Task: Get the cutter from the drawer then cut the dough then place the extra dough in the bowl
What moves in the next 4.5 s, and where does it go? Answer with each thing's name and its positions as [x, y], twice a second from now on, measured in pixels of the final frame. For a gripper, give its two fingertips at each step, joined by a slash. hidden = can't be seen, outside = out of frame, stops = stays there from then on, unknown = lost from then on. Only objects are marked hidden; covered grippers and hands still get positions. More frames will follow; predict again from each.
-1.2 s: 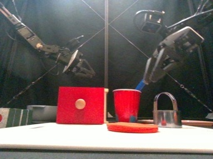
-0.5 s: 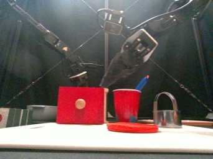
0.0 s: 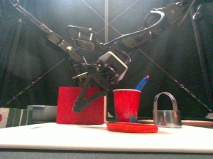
right gripper: [77, 112]/[74, 110] [70, 116]/[68, 114] [68, 113]/[66, 112] [68, 114]/[66, 112] [71, 118]/[69, 116] [68, 121]/[66, 119] [72, 121]/[70, 119] [71, 114]/[70, 112] [71, 110]/[69, 108] [72, 110]/[70, 108]

